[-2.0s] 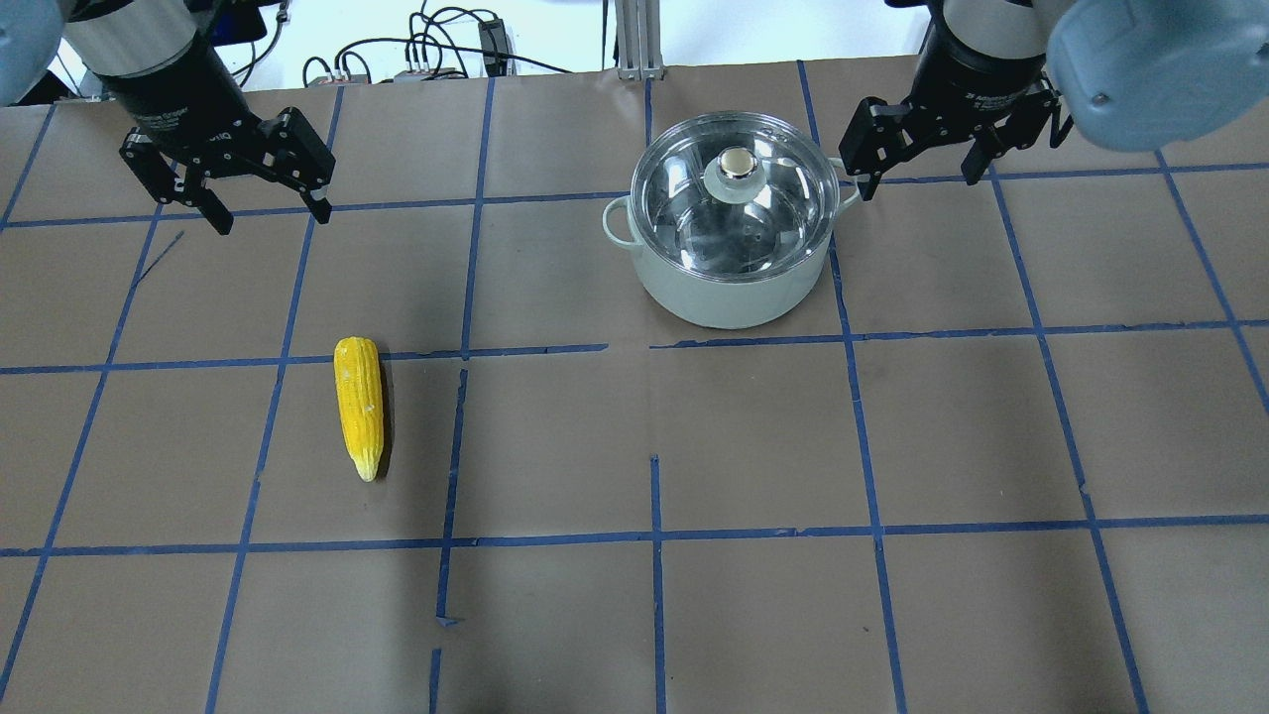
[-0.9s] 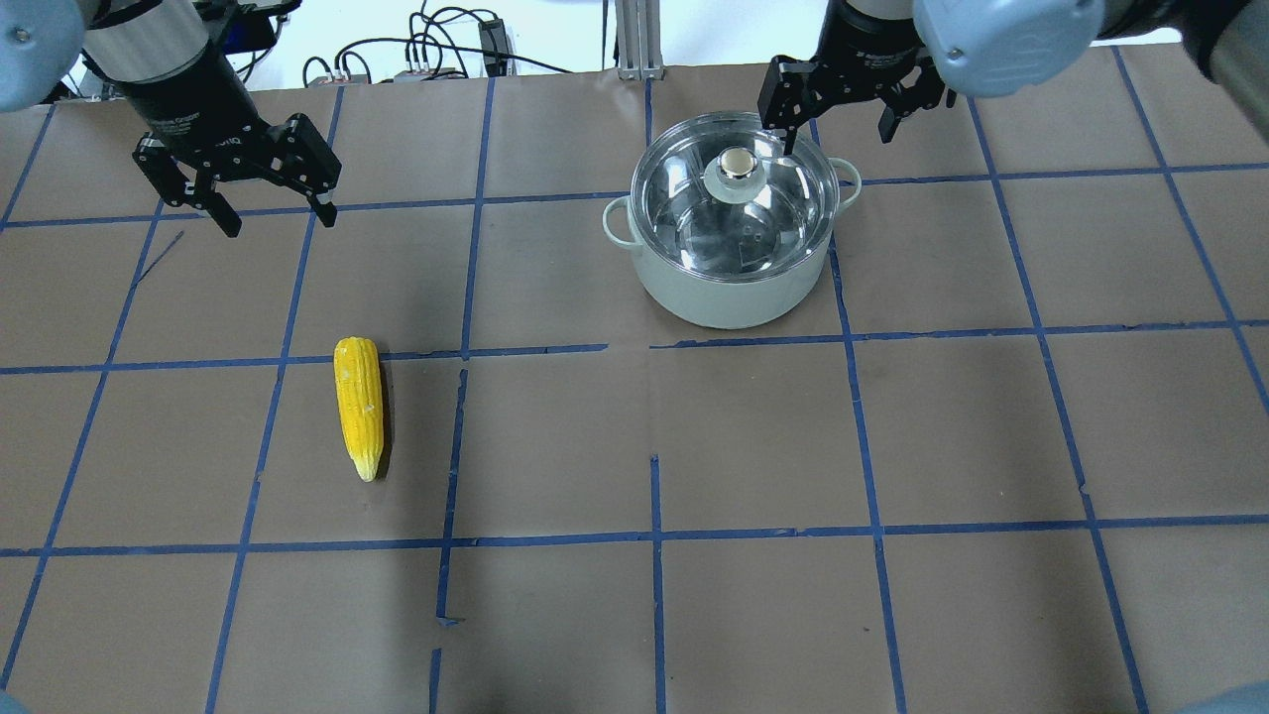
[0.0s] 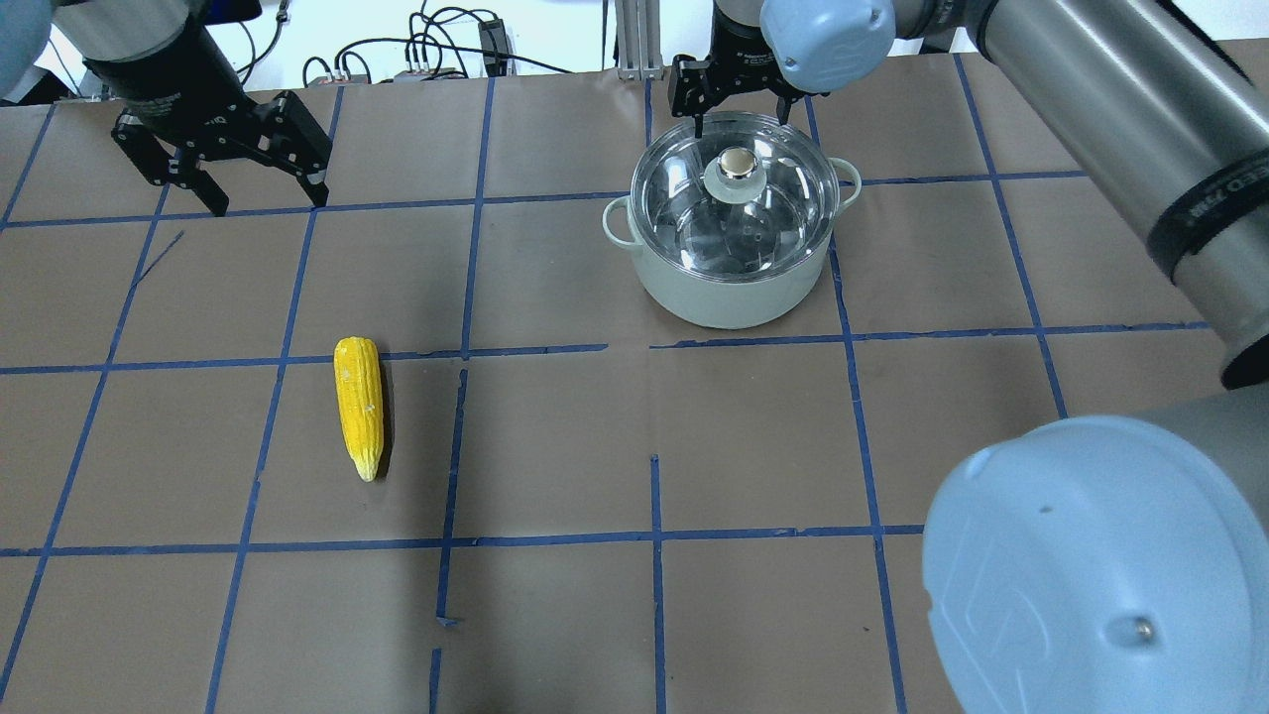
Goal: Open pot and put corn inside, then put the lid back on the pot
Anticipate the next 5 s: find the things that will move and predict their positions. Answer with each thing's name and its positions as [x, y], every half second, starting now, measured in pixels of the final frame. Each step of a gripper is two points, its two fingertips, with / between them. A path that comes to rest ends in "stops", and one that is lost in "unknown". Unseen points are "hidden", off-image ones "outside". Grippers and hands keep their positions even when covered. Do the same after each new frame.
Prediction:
glass pot lid: [734, 192] [734, 192] [734, 192] [734, 192] [743, 179] [799, 111] [957, 69] [1037, 74] [1045, 85] stops
robot's left gripper: [230, 211]/[323, 203] [225, 189]/[324, 185] [217, 194]/[315, 201] [206, 180]/[307, 185] [211, 186]/[310, 190] [223, 175]/[319, 178] [221, 174]/[317, 178] [224, 194]/[319, 196] [230, 198]/[325, 200] [226, 197]/[323, 200] [237, 208]/[330, 211]
robot's right gripper: [700, 132]/[777, 121] [693, 167]/[766, 155] [696, 173]/[768, 161] [711, 175]/[753, 168] [721, 156]/[761, 150] [790, 72]/[835, 65] [931, 34]/[977, 26] [1024, 37]/[1070, 31] [1032, 49]/[1076, 45] [1031, 40]/[1076, 36] [1032, 38]/[1078, 33]

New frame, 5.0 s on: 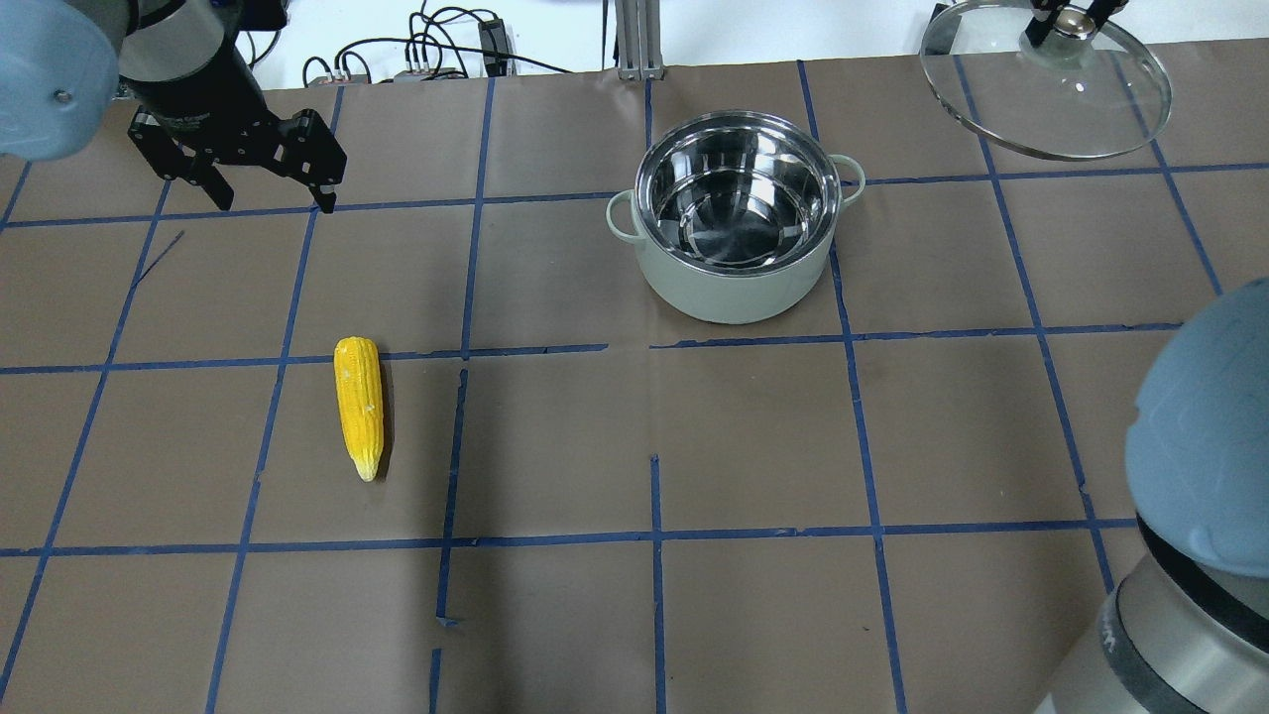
yellow corn cob: [359, 407] [359, 407] [359, 407] [359, 407] [359, 407] [359, 407] [355, 386] [361, 357] [457, 285] [578, 204] [669, 166]
robot's left gripper: [235, 206]/[329, 209] [259, 269]/[341, 266] [272, 326]/[345, 316] [289, 363]/[362, 350] [299, 383]/[371, 366] [313, 379]/[371, 363] [332, 360]/[356, 352] [332, 319]/[350, 313] [418, 233]/[437, 224] [536, 170]/[553, 159] [625, 131]/[638, 120]

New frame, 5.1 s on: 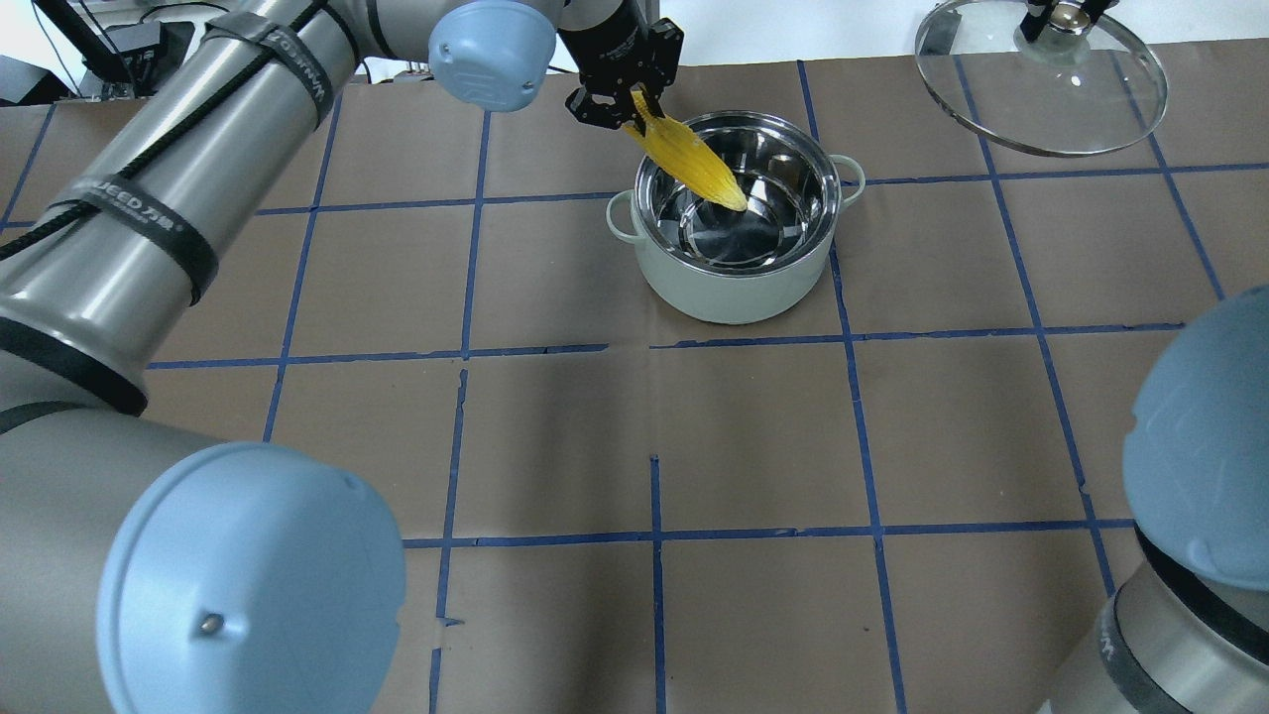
glass pot lid: [1041, 71] [1039, 71] [1022, 72] [934, 84] [839, 100] [766, 148] [755, 167] [746, 172] [737, 177] stops
yellow corn cob: [688, 159] [725, 163] [720, 216] stops
robot's left gripper: [642, 129]/[655, 119] [670, 136]/[702, 108] [616, 158]/[680, 119] [437, 155]/[511, 142] [305, 152]/[392, 142] [265, 183]/[361, 176] [256, 235]/[353, 227] [282, 218]/[375, 203] [287, 225]/[379, 210] [275, 219]/[368, 203] [273, 221]/[364, 203]
robot's right gripper: [1026, 34]/[1071, 29] [1027, 33]/[1072, 28] [1011, 34]/[1057, 29] [932, 47]/[978, 41] [819, 68]/[865, 64] [745, 123]/[788, 120] [736, 140]/[777, 137] [726, 147]/[767, 145] [718, 153]/[759, 151] stops

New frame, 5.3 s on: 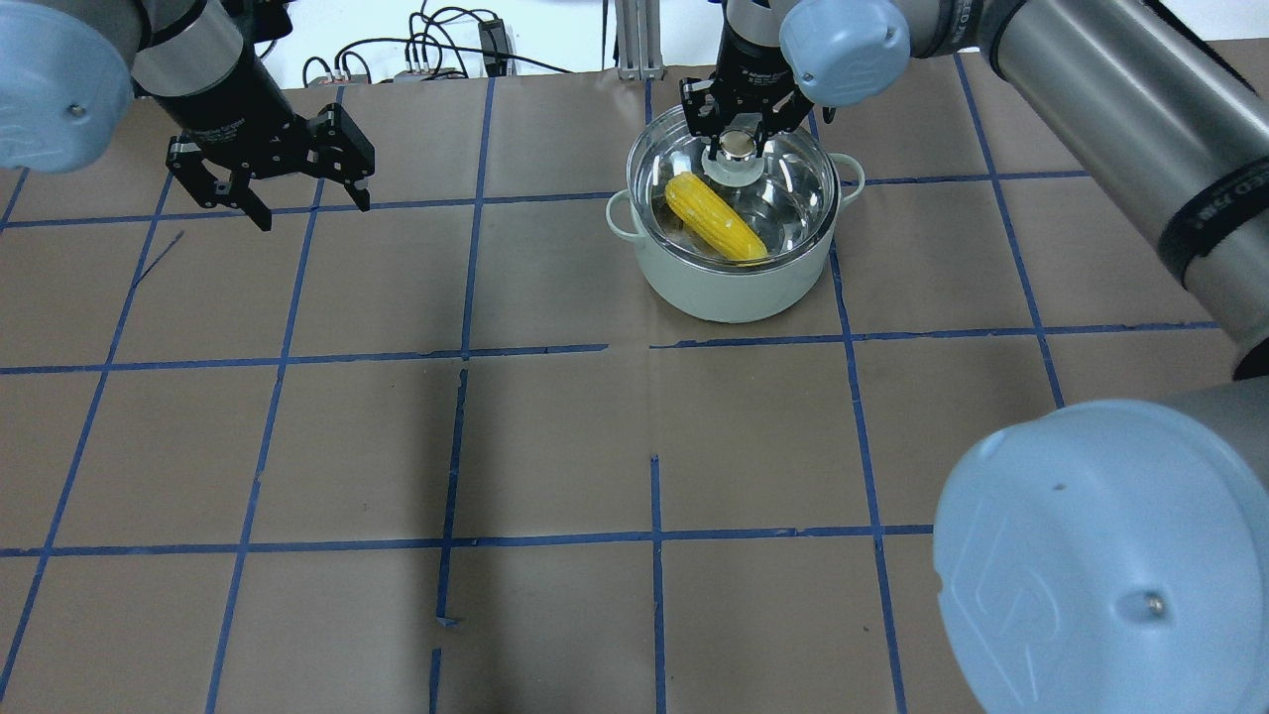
robot's right gripper: [712, 155]/[752, 153] [714, 153]/[754, 152] [716, 152]/[756, 150] [718, 148]/[758, 146] [716, 151]/[761, 149] [702, 149]/[777, 146] [700, 139]/[774, 136] [703, 95]/[777, 90] [744, 59]/[822, 50] [821, 60]/[903, 49] [850, 125]/[941, 114]

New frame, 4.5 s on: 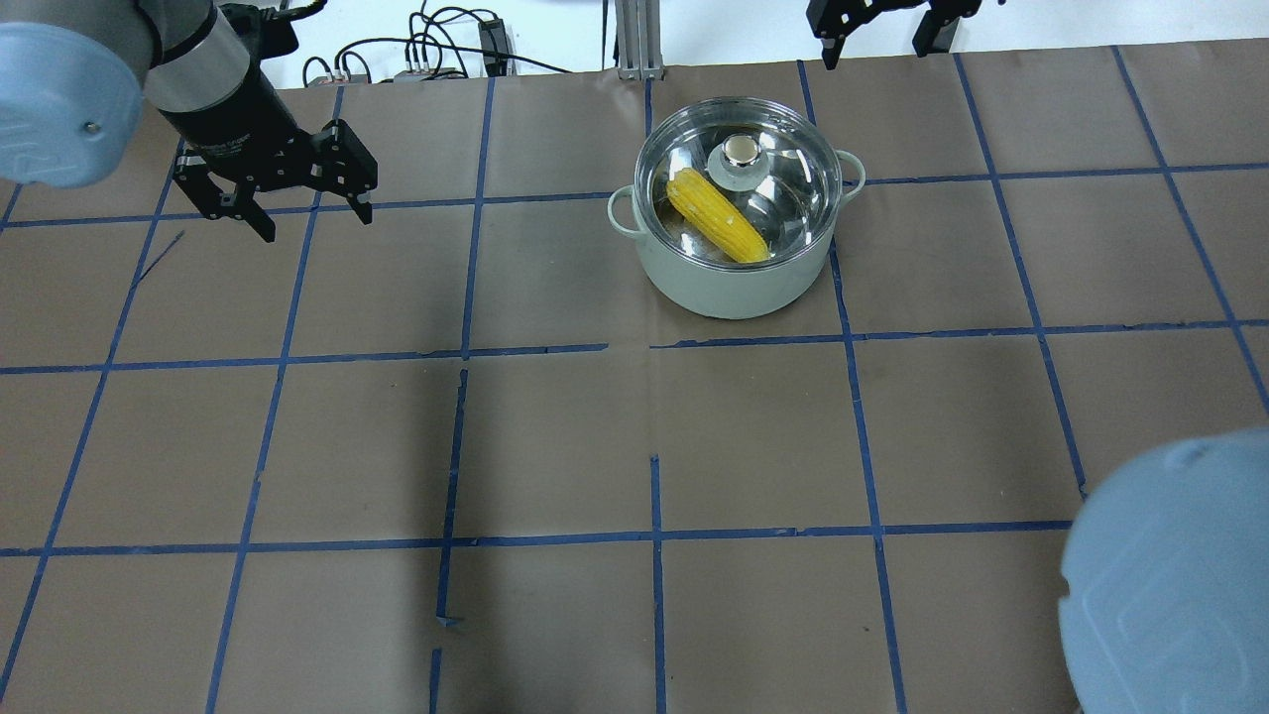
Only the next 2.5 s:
robot's right gripper: [825, 63]/[908, 52] [851, 132]/[943, 120] [868, 219]/[966, 206] [873, 225]/[971, 212] [864, 214]/[958, 201] [861, 220]/[954, 206]

